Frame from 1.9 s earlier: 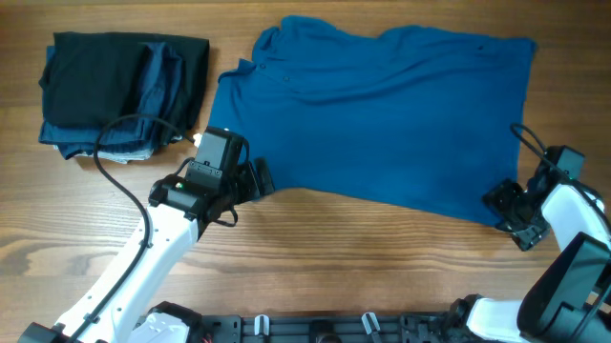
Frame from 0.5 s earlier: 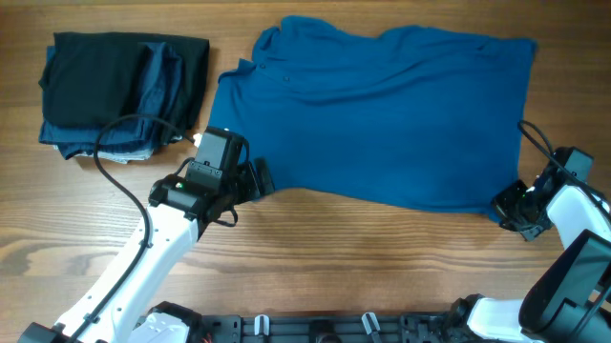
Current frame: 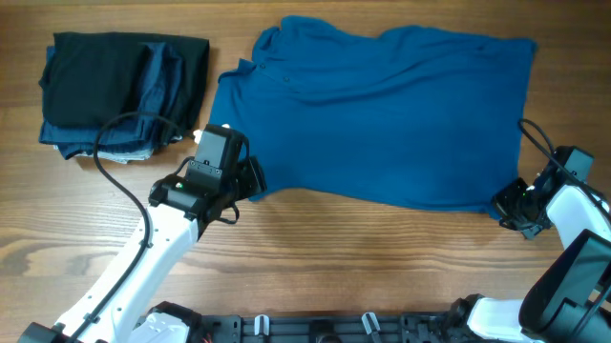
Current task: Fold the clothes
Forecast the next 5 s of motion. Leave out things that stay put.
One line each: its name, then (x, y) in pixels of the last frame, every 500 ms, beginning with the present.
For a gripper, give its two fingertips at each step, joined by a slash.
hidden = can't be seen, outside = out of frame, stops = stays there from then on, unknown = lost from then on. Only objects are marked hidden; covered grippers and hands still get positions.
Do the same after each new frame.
robot's left gripper: (234, 180)/(260, 172) (238, 199)/(264, 185) (239, 199)/(262, 185) (243, 197)/(258, 187) (248, 193)/(253, 190) (252, 192)/(252, 192) (255, 178)/(255, 178) (255, 178)/(255, 178) (255, 180)/(256, 180) (251, 187)/(261, 180) (247, 198)/(263, 187)

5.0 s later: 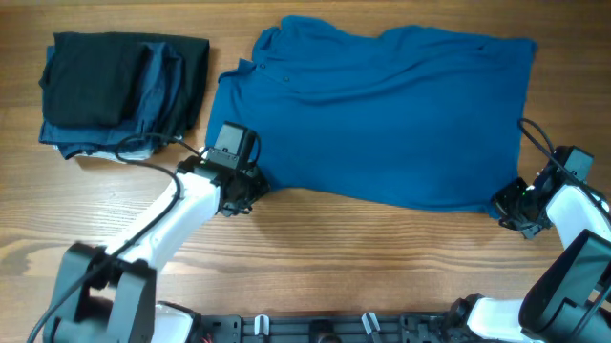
robot's left gripper: (247, 198)/(263, 187) (243, 197)/(263, 187) (249, 189)/(256, 185) (254, 179)/(263, 174) (246, 192)/(261, 185) (236, 180)/(253, 175) (239, 180)/(254, 175) (249, 182)/(262, 178) (253, 185)/(261, 182) (257, 184)/(257, 184) (257, 181)/(257, 181)

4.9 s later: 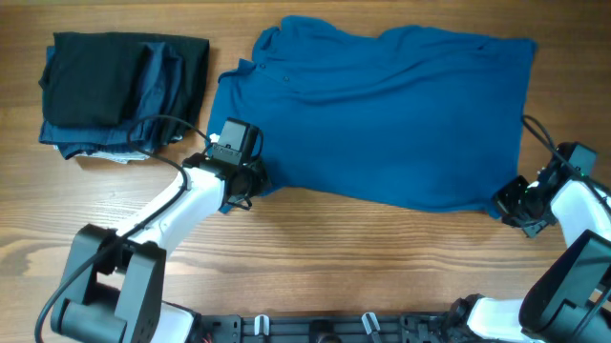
blue polo shirt: (379, 116) (391, 93) (342, 115) (292, 136) (278, 164) (307, 141) (305, 130) (275, 213) (326, 178) (374, 77) (378, 21)
robot's left gripper: (257, 183)/(257, 183) (254, 111)/(254, 111) (210, 27)/(210, 27) (101, 3)/(101, 3) outside outside outside outside outside outside outside
robot's right gripper: (501, 211)/(502, 211) (537, 159)/(538, 160) outside outside outside outside outside outside outside outside outside

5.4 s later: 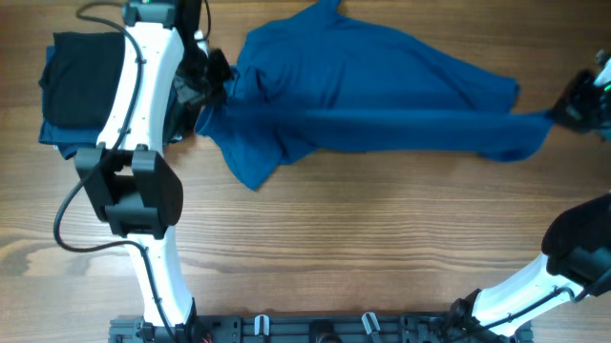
blue polo shirt: (365, 97) (368, 103) (373, 114) (369, 118) (368, 119) (370, 124) stops
robot's left gripper: (224, 103)/(224, 103) (222, 131)/(222, 131) (276, 154)/(276, 154) (275, 207)/(275, 207) (279, 222)/(279, 222) (268, 224)/(300, 231) (269, 168)/(303, 167) (213, 92)/(261, 77) stops
robot's right gripper: (550, 116)/(550, 116) (515, 182)/(515, 182) (503, 198)/(503, 198) (501, 206)/(501, 206) (501, 211)/(501, 211) (490, 205)/(510, 220) (528, 130)/(552, 145) (545, 46)/(546, 46) (503, 76)/(504, 76) (466, 102)/(467, 103) (453, 113)/(453, 113)

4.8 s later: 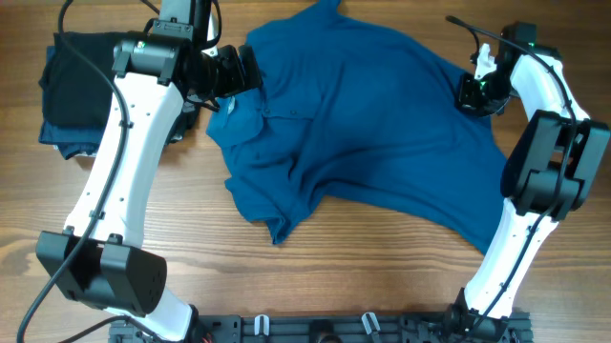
blue polo shirt: (368, 126) (368, 126) (368, 126) (368, 126) (368, 126) (369, 125) (370, 124) (370, 124) (375, 122) (379, 120) (381, 119)
robot's right gripper: (454, 110)/(454, 110) (472, 78)/(472, 79) (486, 74)/(486, 74) (484, 101)/(484, 101) (482, 104)/(482, 104) (508, 89)/(508, 89) (522, 72)/(522, 72) (512, 92)/(512, 92) (507, 82)/(507, 82) (517, 48)/(517, 48) (518, 55)/(526, 58)

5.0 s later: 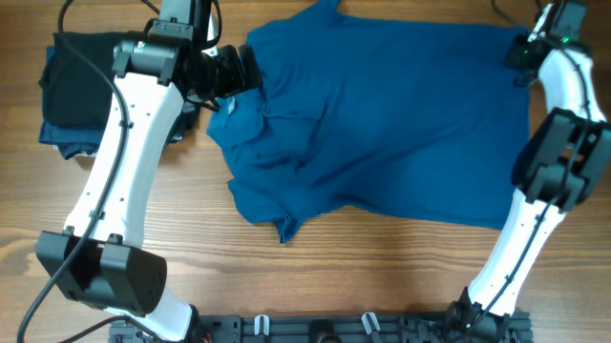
robot's left gripper: (210, 92)/(257, 76) (210, 92)/(257, 76) (210, 91)/(257, 76) (210, 92)/(257, 76) (210, 92)/(257, 76) (210, 92)/(257, 76) (210, 92)/(257, 76) (210, 91)/(257, 75) (211, 82)/(258, 66) (228, 140)/(247, 135) (269, 193)/(295, 190)
robot's right gripper: (518, 55)/(526, 58) (535, 94)/(535, 95) (534, 146)/(534, 146) (557, 162)/(557, 163) (518, 212)/(518, 212) (529, 213)/(529, 213) (561, 201)/(561, 201) (592, 142)/(607, 175) (600, 131)/outside stops

